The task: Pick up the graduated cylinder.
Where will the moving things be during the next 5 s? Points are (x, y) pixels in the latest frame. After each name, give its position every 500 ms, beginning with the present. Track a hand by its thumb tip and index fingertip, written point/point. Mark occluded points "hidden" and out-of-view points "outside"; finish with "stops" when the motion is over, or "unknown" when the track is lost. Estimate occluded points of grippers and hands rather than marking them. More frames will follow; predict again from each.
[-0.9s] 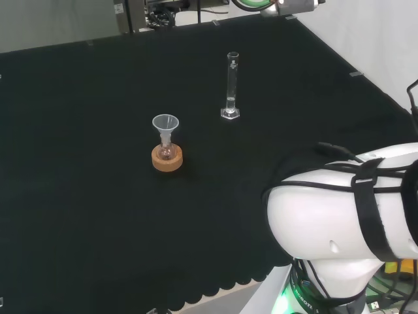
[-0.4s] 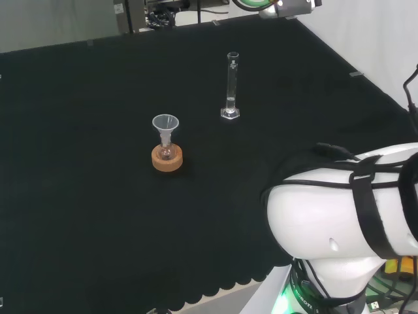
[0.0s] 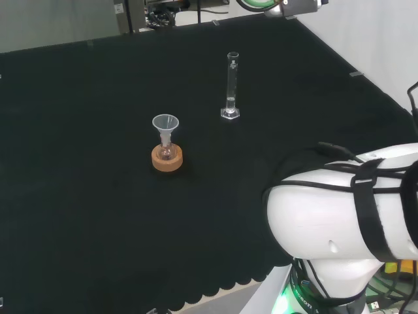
robot hand: outside outside outside (242, 32)/(258, 9) (268, 12)/(285, 1) (258, 28)/(270, 13) (247, 43)/(254, 25) (245, 55)/(250, 34) (250, 65)/(252, 42) (245, 74)/(244, 51) (237, 82)/(235, 59)

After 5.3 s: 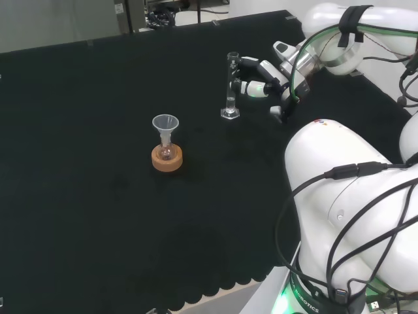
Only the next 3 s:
robot hand: (233, 86)/(231, 63) (229, 88)/(226, 66) (226, 90)/(222, 69) (224, 90)/(220, 71) (224, 89)/(219, 73) (225, 87)/(222, 77) (228, 82)/(226, 72)

